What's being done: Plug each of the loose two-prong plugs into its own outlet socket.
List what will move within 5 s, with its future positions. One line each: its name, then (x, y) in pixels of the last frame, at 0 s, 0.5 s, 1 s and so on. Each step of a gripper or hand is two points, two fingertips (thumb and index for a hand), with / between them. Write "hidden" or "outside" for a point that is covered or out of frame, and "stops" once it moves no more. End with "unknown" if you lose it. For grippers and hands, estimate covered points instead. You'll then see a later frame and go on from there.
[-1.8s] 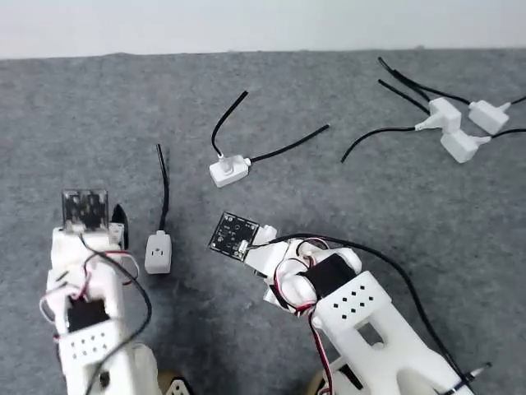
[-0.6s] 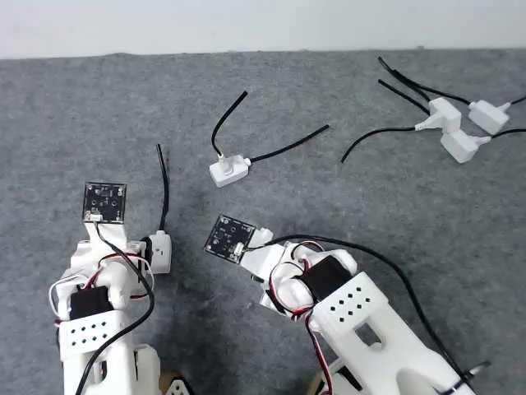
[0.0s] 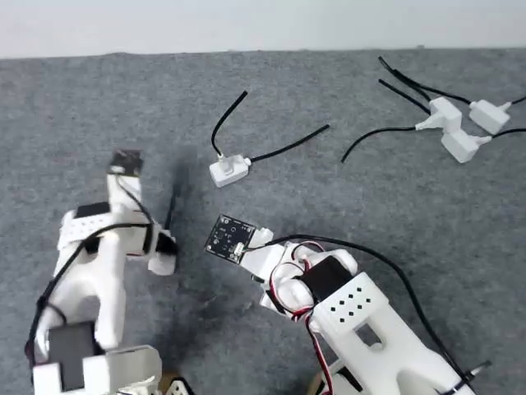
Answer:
white outlet socket with black cord: (163, 253) (159, 253) (169, 255) (205, 263) (218, 267) (212, 268) (201, 267) stops
white two-prong plug with black cord: hidden hidden hidden hidden (275, 266) hidden hidden hidden (271, 265) (264, 267) (261, 267)
left gripper: (148, 249)/(176, 250) (145, 250)/(171, 254) (156, 252)/(181, 259) (194, 258)/(219, 267) (205, 267)/(239, 282) (197, 273)/(232, 288) (184, 274)/(216, 287) (186, 256)/(218, 269) (186, 234)/(218, 246) (182, 241)/(215, 254) (192, 249)/(227, 265)
right gripper: (252, 279)/(261, 264) (252, 279)/(261, 265) (253, 277)/(262, 263) (259, 271)/(268, 256) (260, 267)/(269, 253) (260, 268)/(270, 254) (261, 270)/(270, 256) (261, 268)/(270, 254) (255, 269)/(264, 254) (245, 274)/(254, 258) (243, 274)/(252, 258)

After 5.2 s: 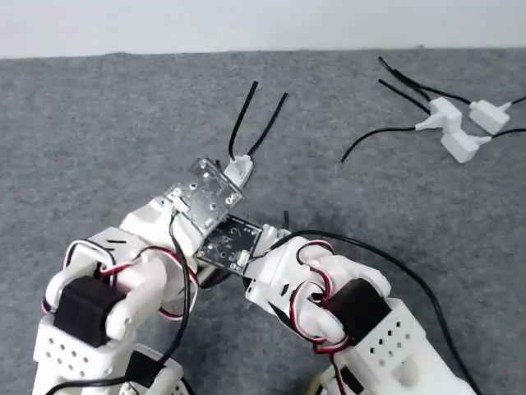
left gripper: (199, 250)/(234, 269) (206, 248)/(242, 267) (205, 247)/(241, 265) (205, 245)/(240, 263) (204, 245)/(239, 262) (205, 246)/(240, 263) (205, 248)/(241, 265) (194, 248)/(226, 263) (195, 244)/(228, 259) (187, 235)/(222, 253) (186, 236)/(221, 255)
right gripper: (242, 274)/(251, 258) (245, 270)/(254, 253) (246, 270)/(255, 253) (247, 269)/(256, 253) (249, 269)/(258, 253) (253, 270)/(262, 254) (257, 271)/(266, 256) (250, 275)/(259, 258) (246, 271)/(255, 254) stops

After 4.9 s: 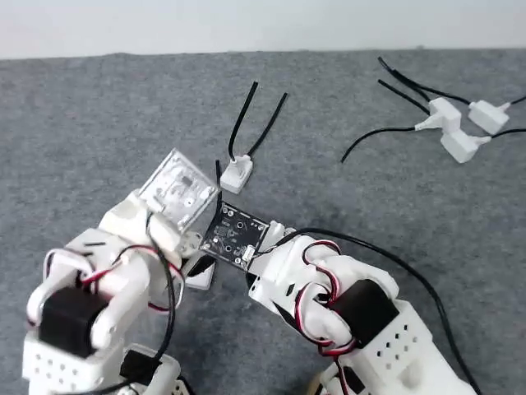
left gripper: (183, 234)/(219, 253) (198, 245)/(233, 263) (193, 239)/(228, 257) (194, 240)/(230, 258) (195, 239)/(231, 256) (174, 211)/(216, 225) (139, 185)/(197, 204) (100, 216)/(175, 241) (123, 259)/(187, 278) (130, 240)/(175, 244) (150, 262)/(186, 268)

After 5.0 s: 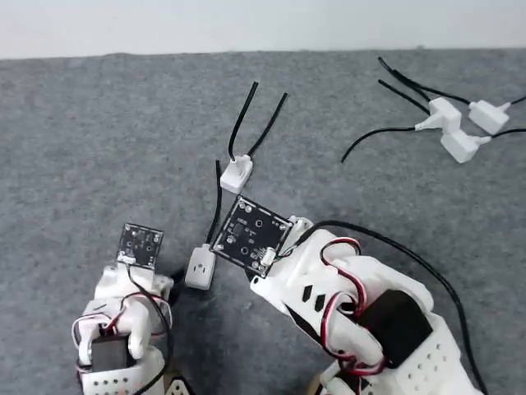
left gripper: (150, 262)/(186, 268) (150, 270)/(186, 280) (150, 270)/(186, 280) (150, 270)/(186, 280) (150, 270)/(186, 280) (150, 270)/(186, 280) (150, 270)/(186, 280) (150, 270)/(186, 280) (134, 257)/(171, 263) (115, 241)/(153, 243) (95, 222)/(137, 220)
right gripper: (242, 259)/(251, 243) (242, 262)/(251, 245) (239, 266)/(248, 249) (237, 268)/(247, 250) (238, 267)/(248, 249) (242, 260)/(251, 244) (244, 263)/(253, 247) (245, 266)/(254, 250) (238, 265)/(247, 249) (228, 264)/(237, 248) (214, 263)/(223, 248)
human hand: outside (253, 265)/(235, 224) (228, 249)/(237, 230) (231, 252)/(237, 230) (234, 254)/(236, 232) (238, 253)/(233, 236) outside outside outside outside outside

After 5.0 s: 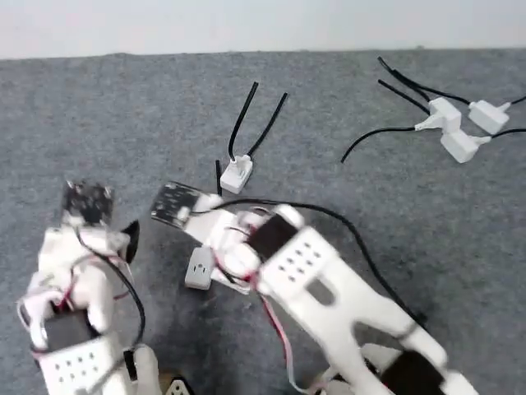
white outlet socket with black cord: (201, 267) (201, 267) (201, 267) (201, 267) (201, 267) (201, 267) (201, 267) (201, 267) (201, 267) (206, 264) (215, 261)
white two-prong plug with black cord: hidden (204, 260) (197, 258) (196, 260) (200, 260) (201, 261) (201, 263) (201, 265) (201, 266) (215, 267) (237, 267)
left gripper: (95, 222)/(137, 220) (58, 226)/(104, 219) (20, 225)/(67, 210) (19, 227)/(66, 211) (19, 227)/(66, 211) (19, 227)/(66, 211) (19, 227)/(66, 211) (20, 228)/(68, 213) (23, 230)/(70, 216) (33, 227)/(80, 216) (76, 216)/(123, 214)
right gripper: (214, 263)/(223, 248) (192, 266)/(201, 252) (189, 264)/(197, 250) (190, 266)/(198, 252) (194, 266)/(202, 252) (195, 266)/(203, 252) (195, 269)/(203, 255) (196, 271)/(204, 257) (196, 273)/(204, 257) (200, 262)/(210, 246) (223, 221)/(240, 201)

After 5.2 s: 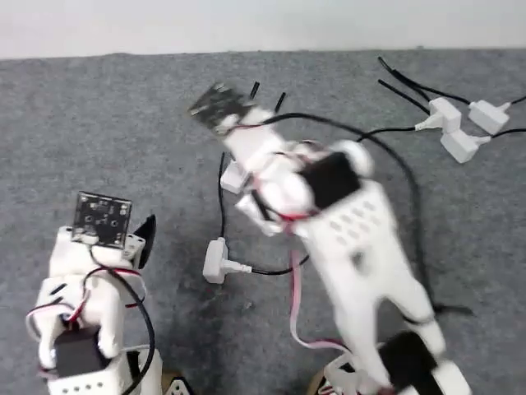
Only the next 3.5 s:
left gripper: (108, 211)/(154, 215) (128, 229)/(168, 234) (142, 249)/(179, 256) (149, 270)/(183, 279) stops
right gripper: (241, 195)/(262, 174) (320, 231)/(355, 211) (366, 251)/(417, 237) (361, 274)/(403, 268) (388, 299)/(419, 303) (394, 302)/(423, 307) (400, 304)/(426, 311) (405, 306)/(429, 314)

